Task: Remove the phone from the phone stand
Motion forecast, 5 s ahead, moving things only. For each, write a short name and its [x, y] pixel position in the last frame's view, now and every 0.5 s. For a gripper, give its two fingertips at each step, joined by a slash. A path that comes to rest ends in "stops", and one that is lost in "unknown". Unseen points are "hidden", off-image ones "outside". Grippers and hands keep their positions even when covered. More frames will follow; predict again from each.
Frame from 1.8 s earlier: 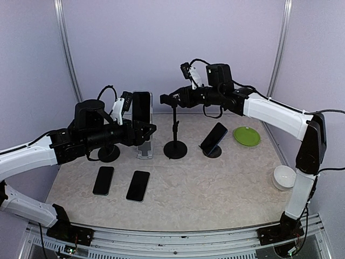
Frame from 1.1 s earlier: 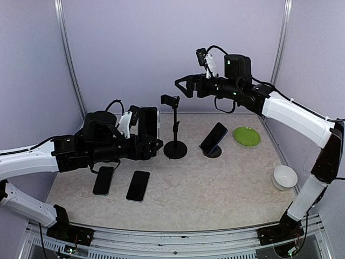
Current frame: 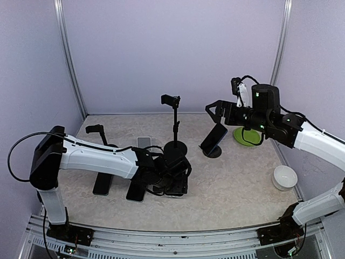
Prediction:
robot's left gripper: [168, 188]/[186, 187] [168, 191]/[186, 190] [170, 189]/[189, 187] [168, 177]/[191, 173] [149, 160]/[173, 154] [141, 155]/[165, 147] [138, 151]/[161, 143] [136, 150]/[159, 143] [136, 150]/[159, 142] [136, 149]/[159, 141] [131, 148]/[153, 140]
robot's right gripper: [207, 108]/[226, 110] [209, 109]/[227, 112] [208, 112]/[226, 114] [209, 121]/[227, 126] [207, 145]/[227, 151] [201, 148]/[220, 154] [202, 150]/[221, 156] [208, 154]/[226, 157] [209, 158]/[227, 159] [220, 161]/[238, 162] [228, 157]/[246, 159]

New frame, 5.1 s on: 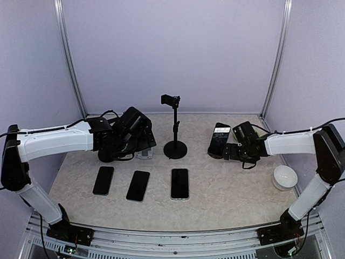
black phone with blue edge: [219, 140] [219, 140] [219, 140] [216, 139] [214, 138] [209, 136] [207, 133] [208, 131] [211, 145] [212, 162] [211, 174]
short dark phone stand with round base: [218, 147] [218, 147] [218, 147] [216, 146] [214, 145] [210, 144] stops
robot's left gripper: [129, 147]/[151, 139] [127, 144]/[149, 135] [124, 143]/[146, 133] [124, 143]/[145, 132] [120, 143]/[141, 133] [118, 143]/[139, 133] [118, 143]/[139, 133] [119, 143]/[140, 133] [118, 139]/[139, 129] stops
robot's right gripper: [226, 154]/[245, 157] [216, 128]/[234, 136] [213, 132]/[232, 140] [212, 141]/[230, 147] [209, 146]/[224, 149] [202, 145]/[215, 145] [200, 142]/[213, 141] [201, 131]/[214, 129] [206, 143]/[220, 142] [201, 178]/[216, 177] [202, 185]/[218, 185]

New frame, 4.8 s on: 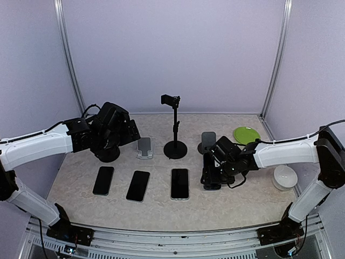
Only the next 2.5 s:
black phone with blue edge: [211, 172] [210, 177] [209, 181] stops
robot's left gripper: [115, 139]/[137, 131] [115, 139]/[136, 130] [116, 137]/[138, 131] [94, 119]/[112, 111] [93, 133]/[110, 126] unknown
robot's right gripper: [202, 181]/[217, 181] [201, 185]/[218, 185] [199, 173]/[219, 173] [207, 139]/[229, 141] [228, 136]/[248, 141] unknown

